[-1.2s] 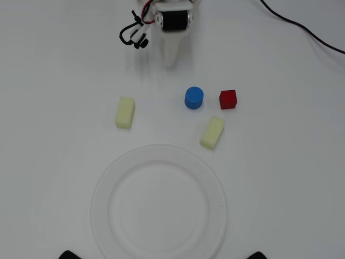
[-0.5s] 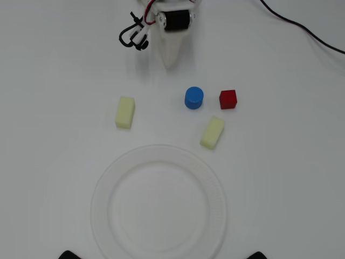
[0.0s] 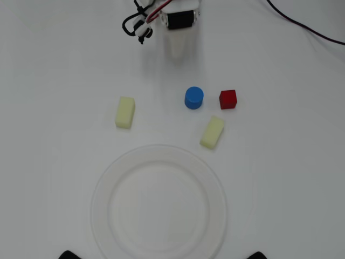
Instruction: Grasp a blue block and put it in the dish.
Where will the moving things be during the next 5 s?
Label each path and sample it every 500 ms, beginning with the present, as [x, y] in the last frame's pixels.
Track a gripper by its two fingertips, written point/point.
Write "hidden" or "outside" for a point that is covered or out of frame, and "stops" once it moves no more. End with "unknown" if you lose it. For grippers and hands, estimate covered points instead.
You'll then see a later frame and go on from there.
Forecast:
blue cylindrical block: [194, 98] [194, 98] [194, 98] [185, 106] [175, 115] [162, 167] [164, 182] [165, 185] [167, 188] stops
gripper: [175, 41]/[176, 48] [187, 59]/[193, 90] [190, 74]/[196, 107] [192, 82]/[194, 92] [176, 108]/[177, 115] [162, 160]/[164, 167] [164, 174]/[165, 181] [165, 171]/[171, 190] [160, 137]/[175, 181] [164, 67]/[174, 102] [168, 55]/[171, 80]

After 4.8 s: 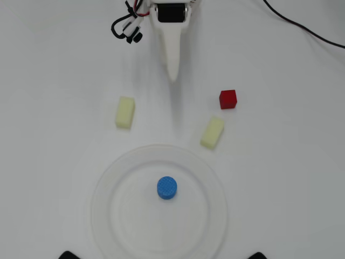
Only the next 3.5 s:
gripper: [167, 55]/[171, 85] [167, 55]/[169, 80] [172, 56]/[173, 65] [172, 55]/[172, 55] stops

